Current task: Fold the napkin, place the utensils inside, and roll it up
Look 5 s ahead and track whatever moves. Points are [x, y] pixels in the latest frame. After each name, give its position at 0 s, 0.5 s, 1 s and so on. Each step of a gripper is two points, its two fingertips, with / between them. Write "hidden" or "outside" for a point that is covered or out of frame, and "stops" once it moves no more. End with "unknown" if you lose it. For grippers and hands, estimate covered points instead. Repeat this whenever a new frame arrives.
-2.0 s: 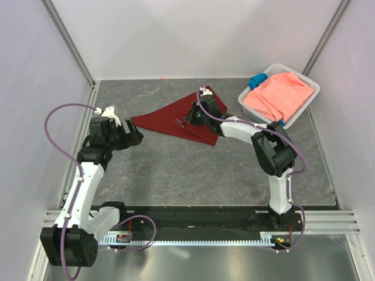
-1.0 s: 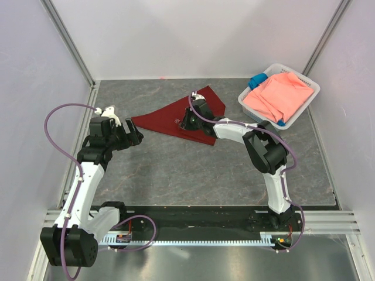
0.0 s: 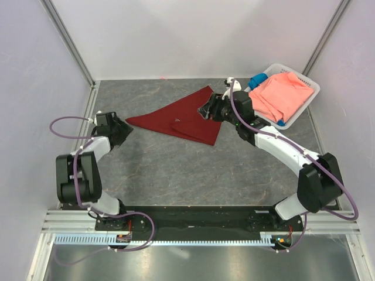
dark red napkin: [189, 117] [189, 117] [189, 117] [189, 117] [187, 119] [187, 119] [191, 118] [194, 118] stops
robot's left gripper: [125, 138]/[132, 129] [127, 130]/[131, 122] [128, 125]/[131, 118] [130, 123]/[131, 120] [129, 127]/[129, 127] [130, 127]/[130, 127] [172, 119]/[172, 119] [197, 120]/[197, 120] [208, 124]/[208, 124] [209, 133]/[209, 133] [208, 136]/[213, 138]
robot's right gripper: [198, 110]/[208, 110] [203, 110]/[213, 111] [203, 112]/[213, 113] [203, 113]/[212, 114] [204, 120]/[213, 121] [209, 128]/[219, 128] [211, 133]/[222, 133] [213, 135]/[223, 136] [214, 135]/[225, 136] stops

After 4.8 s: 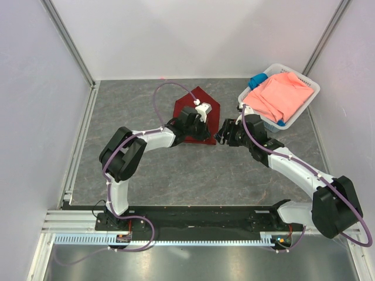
dark red napkin: [196, 118] [196, 118] [196, 118] [196, 118] [196, 118] [196, 118] [196, 118] [199, 123] [203, 139] [205, 152] [206, 152]
robot's left gripper: [211, 136]/[211, 136] [204, 131]/[216, 137] [177, 126]/[191, 127] [159, 132]/[174, 129] [157, 133]/[171, 130] [157, 134]/[171, 130] [157, 134]/[171, 131] [156, 140]/[170, 136] [155, 159]/[167, 155] [162, 167]/[172, 164] [171, 171]/[179, 168]
robot's right gripper: [214, 136]/[225, 137] [216, 137]/[227, 138] [214, 141]/[222, 143] [210, 140]/[217, 143] [210, 140]/[218, 143] [211, 138]/[217, 142] [213, 140]/[215, 141] [216, 145]/[216, 145] [216, 169]/[216, 169] [222, 181]/[222, 181] [222, 181]/[222, 181]

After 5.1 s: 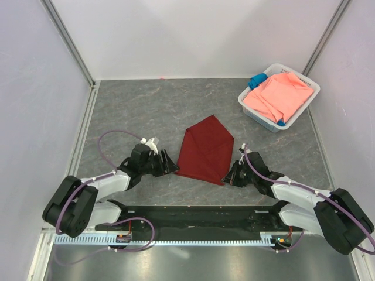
dark red napkin: [206, 152] [206, 152] [206, 152] [206, 152] [205, 153] [203, 153] [203, 154] [201, 154] [199, 156] [198, 159] [197, 162]
robot's left gripper: [171, 170]/[179, 168] [175, 170]/[180, 169] [178, 172]/[178, 172] [180, 169]/[180, 169] [177, 172]/[177, 172] [177, 172]/[177, 172] [175, 172]/[175, 172] [171, 172]/[177, 166] [157, 167]/[168, 161] [156, 164]/[167, 161] [163, 163]/[173, 166]
robot's right gripper: [222, 181]/[222, 181] [222, 181]/[222, 181] [224, 178]/[228, 179] [210, 169]/[222, 164] [184, 182]/[195, 171] [181, 183]/[189, 173] [187, 179]/[193, 172] [189, 176]/[189, 176] [185, 179]/[185, 179] [183, 182]/[183, 182] [183, 181]/[183, 181]

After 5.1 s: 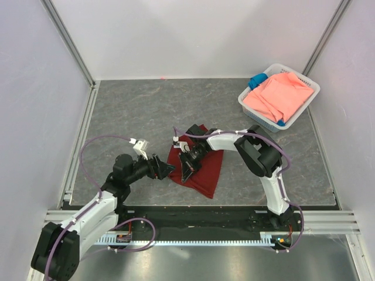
robot's left gripper: [164, 163]/[174, 166] [172, 168]/[181, 173] [175, 167]/[183, 171] [168, 160]/[180, 165] [167, 166]/[177, 170] [171, 166]/[171, 166] [171, 164]/[171, 164] [170, 163]/[170, 163] [171, 165]/[171, 165] [172, 165]/[172, 165] [160, 162]/[173, 160]
robot's right gripper: [183, 181]/[183, 181] [184, 180]/[184, 180] [184, 179]/[184, 179] [185, 177]/[185, 177] [185, 177]/[185, 177] [185, 177]/[185, 177] [186, 171]/[192, 170] [190, 178]/[198, 167] [189, 183]/[196, 171] [192, 178]/[192, 178] [190, 182]/[190, 182]

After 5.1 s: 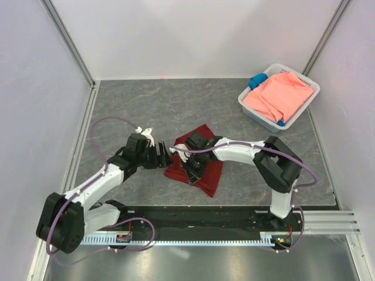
robot's left gripper: [159, 163]/[172, 161] [162, 171]/[174, 169] [164, 174]/[173, 171] [171, 173]/[171, 173] [172, 171]/[172, 171] [171, 169]/[171, 169] stops
robot's right gripper: [190, 183]/[190, 183] [189, 187]/[189, 187] [191, 186]/[191, 186] [191, 186]/[191, 186] [193, 173]/[199, 167] [196, 185]/[205, 173] [200, 196]/[207, 183] [206, 194]/[209, 189] [204, 194]/[204, 194] [203, 199]/[203, 199] [203, 192]/[207, 189]

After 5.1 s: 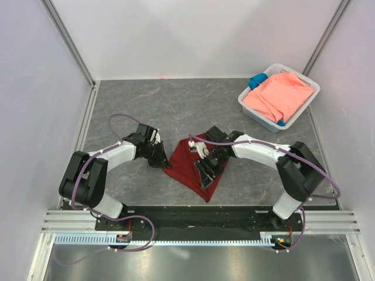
robot's left gripper: [170, 167]/[170, 167] [170, 167]/[170, 167] [170, 167]/[170, 167] [171, 167]/[171, 167] [169, 167]/[172, 166] [157, 169]/[169, 165] [161, 172]/[170, 169] [167, 172]/[168, 171] stops
robot's right gripper: [202, 187]/[207, 183] [181, 188]/[186, 179] [183, 186]/[187, 177] [185, 184]/[190, 175] [187, 180]/[188, 178] [185, 186]/[186, 185] [186, 187]/[186, 187] [186, 188]/[186, 188] [187, 183]/[192, 178] [191, 191]/[197, 178] [198, 194]/[205, 182]

